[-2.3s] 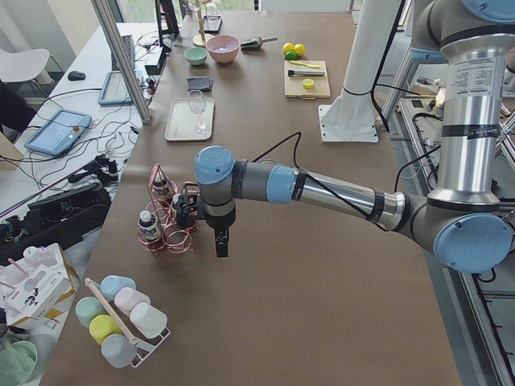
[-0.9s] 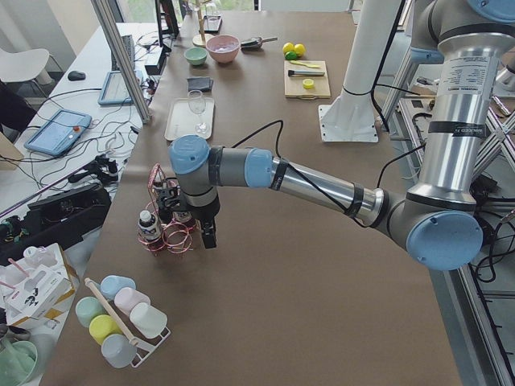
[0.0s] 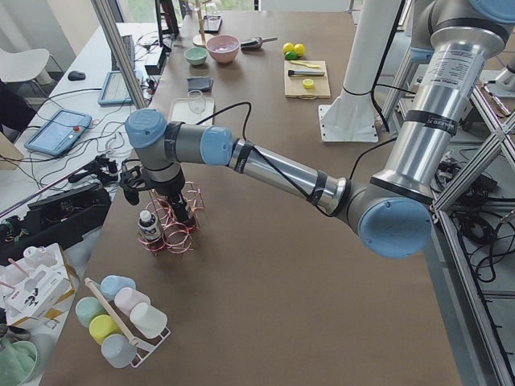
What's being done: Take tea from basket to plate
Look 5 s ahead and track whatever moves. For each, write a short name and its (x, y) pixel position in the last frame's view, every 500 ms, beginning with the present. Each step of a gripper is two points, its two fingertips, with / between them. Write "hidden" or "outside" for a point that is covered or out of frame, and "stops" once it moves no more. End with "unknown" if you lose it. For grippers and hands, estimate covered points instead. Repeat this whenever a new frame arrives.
copper wire basket: (172, 219) (172, 219) (172, 219) (172, 219) (172, 219) (172, 219) (172, 219) (172, 219) (173, 218) (175, 215) (188, 192)
tea bottle with white cap: (163, 193) (163, 193) (163, 193) (163, 193) (163, 193) (163, 193) (163, 193) (163, 193) (164, 192) (165, 189) (175, 168)
tea bottle with white cap: (150, 231) (150, 231) (150, 231) (150, 231) (150, 231) (150, 231) (150, 231) (150, 231) (152, 230) (154, 227) (169, 206)
tea bottle with white cap: (183, 212) (183, 212) (183, 212) (183, 212) (183, 212) (183, 212) (183, 212) (183, 212) (184, 211) (187, 209) (199, 186)
robot's left gripper: (184, 220)/(177, 196) (184, 209)/(169, 187) (183, 196)/(164, 177) (181, 180)/(158, 166) (166, 180)/(141, 170) (165, 180)/(139, 173) (171, 185)/(145, 180) (171, 185)/(146, 181) (164, 184)/(154, 183) (161, 182)/(155, 182) (172, 153)/(166, 153)

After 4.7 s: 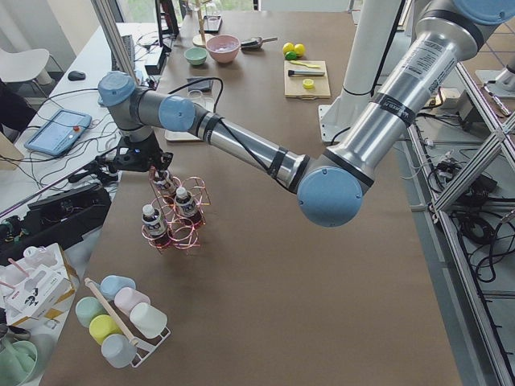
copper wire basket: (176, 214) (199, 173) (220, 135) (234, 122) (247, 109) (252, 103) (257, 98) (261, 99) (266, 100) (269, 102) (262, 104)
tea bottle with white cap: (166, 187) (184, 150) (202, 115) (218, 102) (233, 88) (238, 82) (242, 77) (246, 80) (251, 83) (255, 86) (249, 88)
tea bottle with white cap: (155, 226) (182, 187) (207, 151) (221, 135) (236, 118) (241, 112) (246, 107) (251, 109) (256, 110) (260, 112) (253, 114)
tea bottle with white cap: (188, 207) (209, 167) (229, 129) (243, 115) (257, 102) (261, 96) (265, 91) (269, 92) (274, 94) (277, 95) (271, 99)
robot's left gripper: (162, 176)/(156, 175) (187, 130)/(180, 130) (207, 93)/(201, 93) (229, 71)/(224, 71) (247, 63)/(242, 64) (254, 58)/(249, 59) (258, 55)/(253, 55) (263, 57)/(258, 57) (266, 59)/(261, 59) (264, 63)/(259, 63) (263, 67)/(258, 67)

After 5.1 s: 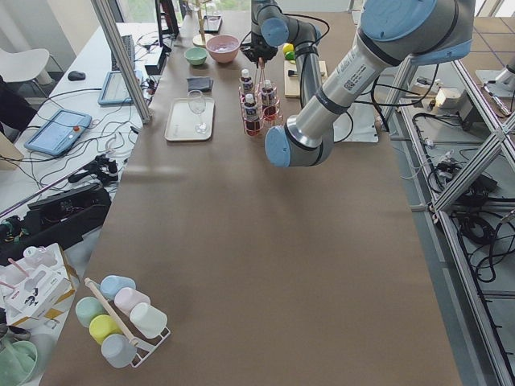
robot's right gripper: (257, 16)/(257, 9) (257, 16)/(257, 9) (257, 17)/(257, 9) (257, 17)/(256, 10) (257, 17)/(256, 10) (256, 16)/(256, 10) (256, 16)/(255, 9) (253, 12)/(251, 5) (242, 10)/(236, 5) (241, 23)/(230, 20) (243, 49)/(229, 45)

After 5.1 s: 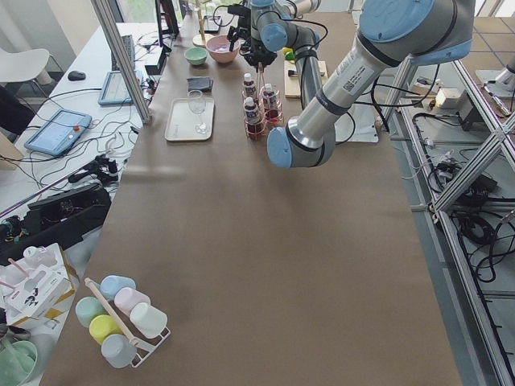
tea bottle with white cap: (249, 92) (249, 92) (249, 92) (249, 92) (250, 92) (250, 92) (250, 92) (250, 87) (250, 80) (248, 73) (232, 62)
robot's right gripper: (247, 58)/(232, 53) (256, 74)/(241, 70) (258, 78)/(243, 74) (257, 79)/(244, 75) (253, 80)/(243, 77) (252, 81)/(243, 78) (250, 80)/(245, 79) (254, 76)/(249, 74) (254, 68)/(249, 66) (248, 54)/(243, 53) (237, 39)/(231, 38)

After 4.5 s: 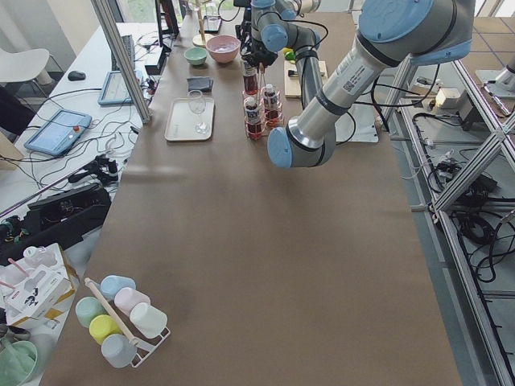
copper wire basket: (263, 110) (263, 110) (262, 110) (263, 110) (263, 110) (263, 109) (258, 104) (252, 105) (245, 108) (238, 122) (230, 138)
tea bottle with white cap: (249, 74) (233, 63) (217, 53) (206, 64) (195, 74) (186, 84) (189, 91) stops
tea bottle with white cap: (253, 118) (253, 118) (253, 118) (253, 118) (253, 118) (253, 118) (248, 115) (241, 117) (234, 120) (223, 134) (212, 149)
tea bottle with white cap: (271, 105) (271, 105) (271, 105) (271, 105) (271, 105) (271, 104) (266, 101) (260, 102) (254, 104) (246, 118) (238, 134)
robot's left gripper: (263, 73)/(258, 73) (263, 73)/(258, 74) (263, 73)/(258, 74) (264, 74)/(259, 74) (263, 73)/(259, 73) (263, 73)/(259, 74) (259, 72)/(254, 72) (251, 70)/(246, 70) (244, 74)/(239, 74) (233, 84)/(228, 84) (222, 99)/(216, 98)
robot's right gripper: (249, 55)/(243, 54) (238, 40)/(232, 39) (214, 33)/(210, 31) (192, 40)/(188, 38) (180, 52)/(177, 50) (182, 69)/(179, 66) (186, 77)/(183, 74) (187, 78)/(184, 75) (190, 78)/(184, 73) (192, 73)/(183, 65) (188, 55)/(180, 47)

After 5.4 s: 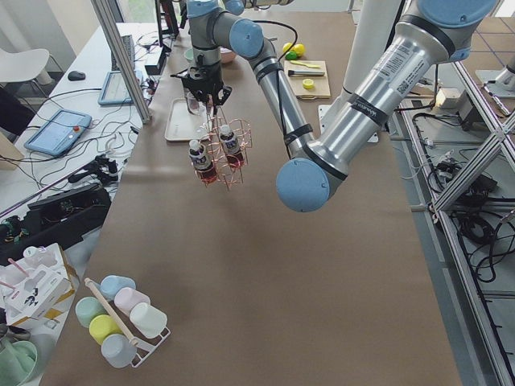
copper wire basket: (223, 150) (214, 167) (204, 183) (190, 197) (177, 211) (171, 218) (168, 222) (166, 226) (166, 228) (167, 226) (168, 223)
tea bottle with white cap: (202, 162) (193, 180) (181, 197) (166, 212) (151, 227) (144, 235) (143, 240) (141, 244) (141, 246) (142, 242) (144, 238)
tea bottle with white cap: (231, 147) (223, 163) (212, 179) (198, 193) (185, 208) (179, 215) (177, 219) (175, 223) (175, 225) (175, 223) (176, 221)
robot's left gripper: (215, 114)/(210, 113) (206, 133)/(200, 132) (192, 150)/(186, 149) (172, 165)/(166, 164) (157, 180)/(151, 179) (151, 193)/(144, 191) (148, 199)/(142, 198) (148, 201)/(141, 200) (148, 202)/(141, 200) (151, 199)/(138, 196) (156, 193)/(127, 187)
robot's right gripper: (192, 36)/(184, 30) (207, 22)/(203, 17) (220, 12)/(218, 7) (231, 7)/(231, 1) (244, 3)/outside (255, 5)/outside (262, 7)/(260, 1) stops

